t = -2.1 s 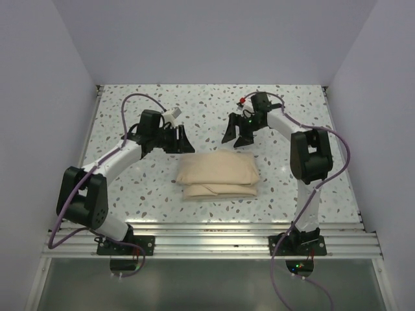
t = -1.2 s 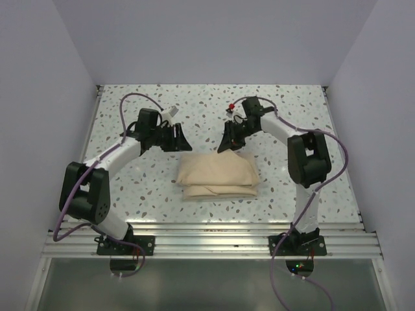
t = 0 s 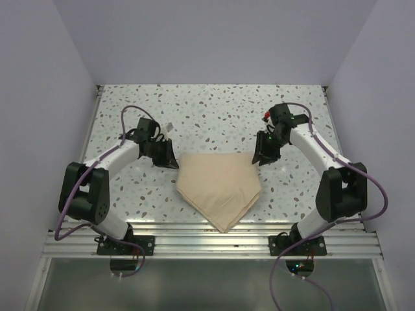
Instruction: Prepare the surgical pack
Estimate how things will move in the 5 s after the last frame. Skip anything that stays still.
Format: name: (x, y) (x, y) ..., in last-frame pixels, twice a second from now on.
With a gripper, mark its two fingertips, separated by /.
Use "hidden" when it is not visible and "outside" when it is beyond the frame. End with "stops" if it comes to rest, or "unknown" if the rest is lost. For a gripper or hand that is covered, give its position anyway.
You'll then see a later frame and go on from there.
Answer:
beige folded cloth: (219, 185) (219, 185) (218, 182) (217, 180) (217, 180) (217, 179) (217, 177) (218, 174) (219, 171) (215, 170) (207, 169)
left gripper: (179, 168)/(172, 167) (177, 176)/(172, 175) (168, 179)/(161, 180) (176, 181)/(166, 185) (203, 195)/(194, 197) (205, 212)/(194, 208) (203, 206)/(195, 204) (207, 200)/(202, 197) (212, 196)/(207, 193) (211, 194)/(207, 191) (211, 192)/(207, 189)
right gripper: (252, 163)/(259, 165) (258, 176)/(261, 176) (242, 155)/(245, 157) (241, 141)/(251, 145) (259, 156)/(280, 165) (256, 176)/(277, 185) (251, 178)/(270, 189) (245, 180)/(257, 191) (238, 179)/(245, 187) (232, 178)/(238, 181) (228, 175)/(232, 179)

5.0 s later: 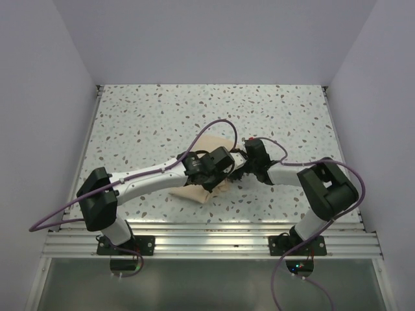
left gripper: (211, 192)/(207, 189) (212, 193)/(208, 190) (210, 194)/(206, 191) (210, 195)/(206, 192) (213, 190)/(202, 184) (220, 181)/(198, 169) (234, 179)/(208, 167) (234, 190)/(210, 180) (226, 190)/(208, 184) (220, 186)/(210, 181) (221, 183)/(213, 179)
right gripper: (228, 176)/(232, 179) (236, 171)/(241, 175) (231, 175)/(236, 179) (230, 170)/(235, 176) (235, 165)/(243, 171) (237, 165)/(247, 171) (244, 167)/(253, 173) (246, 172)/(253, 179) (246, 174)/(252, 181) (237, 171)/(243, 174) (228, 173)/(232, 178)

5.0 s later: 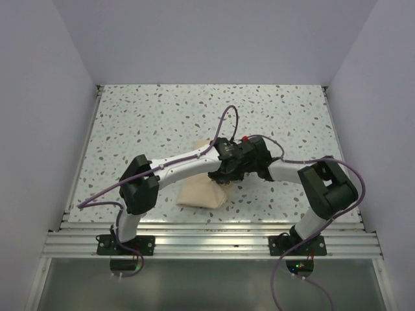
beige folded cloth: (207, 174) (213, 174) (212, 173) (211, 173) (211, 174) (211, 175) (210, 178) (210, 179) (210, 179) (213, 180) (219, 182)
left gripper: (220, 183)/(213, 179) (224, 183)/(217, 179) (224, 183)/(217, 178) (225, 185)/(218, 181) (226, 187)/(219, 185) (225, 191)/(217, 186) (225, 197)/(213, 189) (225, 202)/(211, 192) (224, 208)/(213, 199) (224, 209)/(214, 203) (225, 198)/(213, 198)
right gripper: (227, 174)/(231, 179) (235, 171)/(240, 175) (230, 178)/(235, 183) (232, 174)/(237, 179) (236, 169)/(241, 173) (237, 166)/(244, 172) (242, 158)/(250, 170) (234, 157)/(248, 170) (232, 161)/(243, 169) (235, 166)/(243, 172) (242, 174)/(252, 184)

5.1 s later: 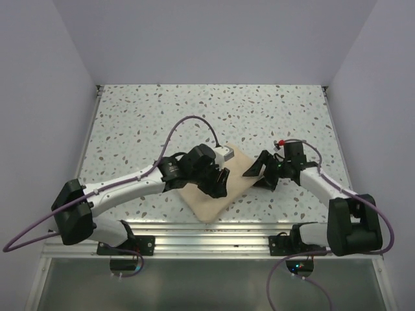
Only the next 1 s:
left gripper: (225, 196)/(213, 197) (231, 210)/(222, 207) (226, 214)/(218, 209)
right gripper: (243, 175)/(254, 185) (247, 164)/(252, 169) (246, 177)/(250, 178)

